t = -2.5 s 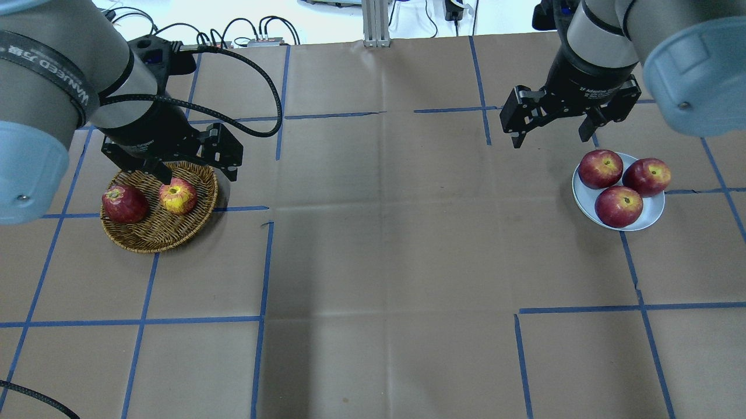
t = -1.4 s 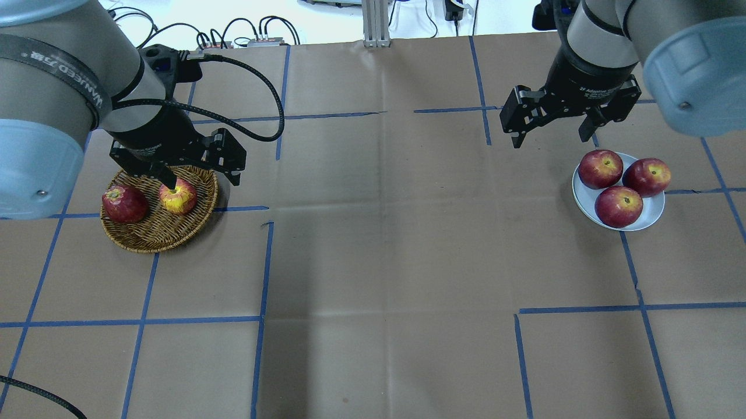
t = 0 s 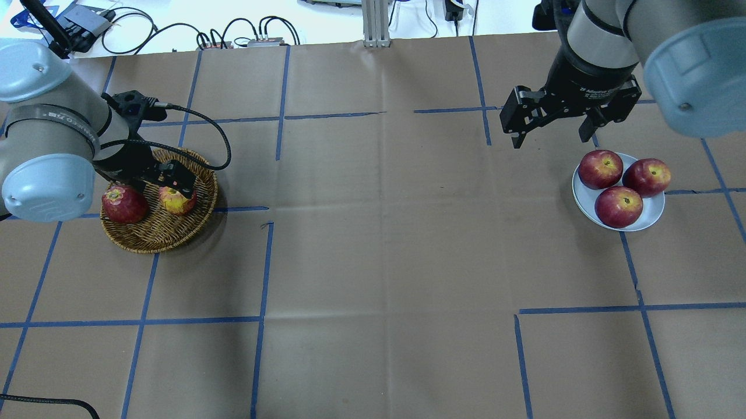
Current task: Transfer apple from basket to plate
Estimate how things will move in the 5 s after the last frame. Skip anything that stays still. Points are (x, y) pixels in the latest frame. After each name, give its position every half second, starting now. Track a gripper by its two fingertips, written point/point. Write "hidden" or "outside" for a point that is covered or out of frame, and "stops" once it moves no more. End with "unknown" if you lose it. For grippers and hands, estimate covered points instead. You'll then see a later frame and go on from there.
red-yellow apple: (177, 196) (177, 196) (177, 196) (177, 196) (189, 189) (201, 183) (231, 180) (323, 188) (379, 193) (392, 193) (390, 194)
robot's left gripper: (145, 189)/(190, 194) (154, 178)/(194, 185) (152, 178)/(190, 186) (158, 191)/(195, 197) (165, 195)/(199, 201) (171, 187)/(192, 190) (221, 178)/(246, 179) (311, 193)/(335, 189) (373, 195)/(396, 191) stops

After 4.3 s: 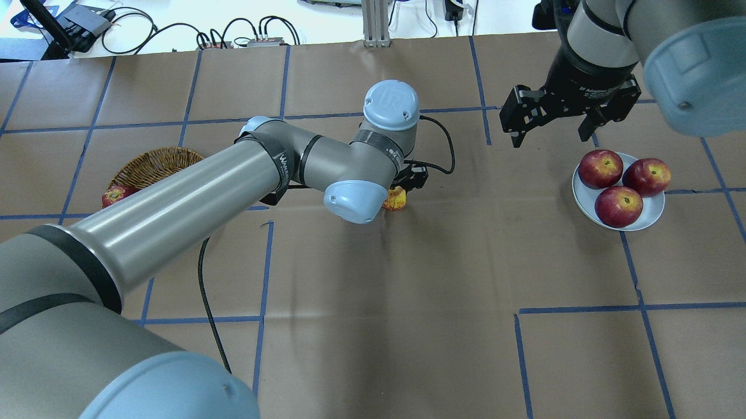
robot's left gripper: (378, 197)/(400, 193) (377, 197)/(400, 193) (374, 198)/(400, 195) (367, 194)/(407, 187) (343, 166)/(388, 161) (259, 145)/(314, 146) (160, 144)/(218, 150) (147, 144)/(205, 150) stops
robot's right gripper: (518, 141)/(579, 136) (518, 141)/(579, 136) (518, 141)/(579, 136) (518, 140)/(580, 135) (519, 139)/(581, 134) (512, 137)/(574, 135) (457, 129)/(515, 129) (388, 137)/(438, 138) (365, 164)/(408, 165) (370, 182)/(411, 182) (373, 198)/(411, 198)

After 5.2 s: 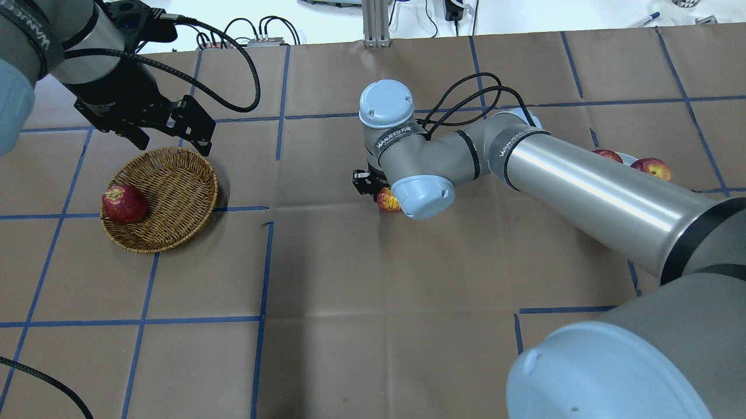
red-yellow apple: (390, 196) (442, 165) (494, 135) (583, 124) (645, 149) (654, 162) (650, 165) (644, 166) (638, 168) stops
robot's right gripper: (378, 196)/(406, 196) (377, 170)/(400, 170) (437, 138)/(463, 137) (568, 124)/(595, 119) (628, 156)/(651, 150) (637, 166)/(660, 160) (634, 169)/(657, 164) (624, 171)/(653, 165) (630, 153)/(672, 143) (616, 117)/(664, 107) (558, 123)/(614, 118)

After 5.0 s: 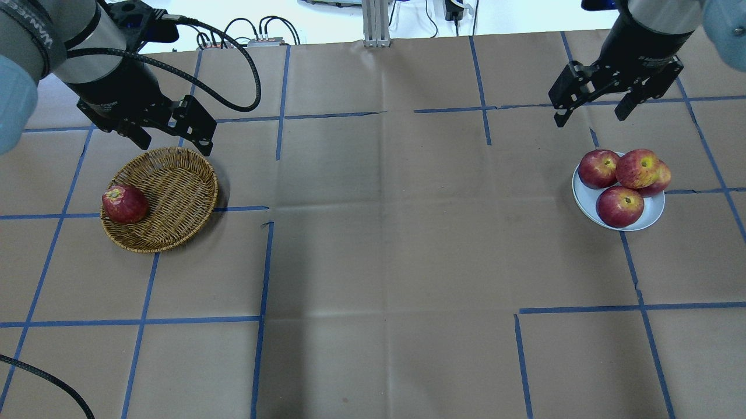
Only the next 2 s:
robot's right gripper: (563, 120)/(619, 115) (528, 147)/(589, 143) (525, 159)/(587, 156) (524, 145)/(588, 147) (525, 145)/(590, 146)

